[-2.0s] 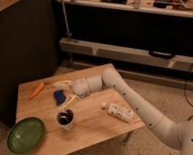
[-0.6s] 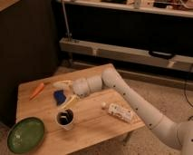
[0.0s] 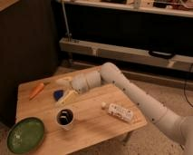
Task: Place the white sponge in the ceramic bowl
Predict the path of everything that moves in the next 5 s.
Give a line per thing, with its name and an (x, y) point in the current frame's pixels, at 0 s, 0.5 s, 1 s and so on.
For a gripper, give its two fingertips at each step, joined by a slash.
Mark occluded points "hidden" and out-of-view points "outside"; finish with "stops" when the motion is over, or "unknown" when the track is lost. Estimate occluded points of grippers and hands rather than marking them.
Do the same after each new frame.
robot's right gripper: (56, 99)/(56, 79) (56, 82)/(57, 67) (65, 85)/(53, 69) (65, 86)/(51, 70) (66, 93)/(48, 78) (70, 95)/(50, 82) (70, 94)/(47, 85) (70, 93)/(44, 96) (67, 94)/(42, 98) (57, 94)/(32, 102) (57, 95)/(33, 104)

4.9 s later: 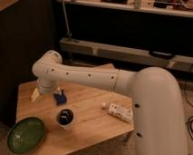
blue sponge: (60, 97) (60, 97) (60, 97) (60, 97) (60, 97) (60, 97) (60, 97) (60, 98) (57, 98) (52, 98) (34, 104)
robot's right gripper: (57, 95)/(33, 104) (57, 94)/(34, 103) (67, 83)/(47, 90) (68, 78)/(50, 86) (59, 87)/(42, 97) (58, 92)/(40, 102) (64, 90)/(47, 99) (62, 95)/(48, 103) (58, 98)/(53, 100) (46, 97)/(45, 98) (24, 107)/(22, 108)

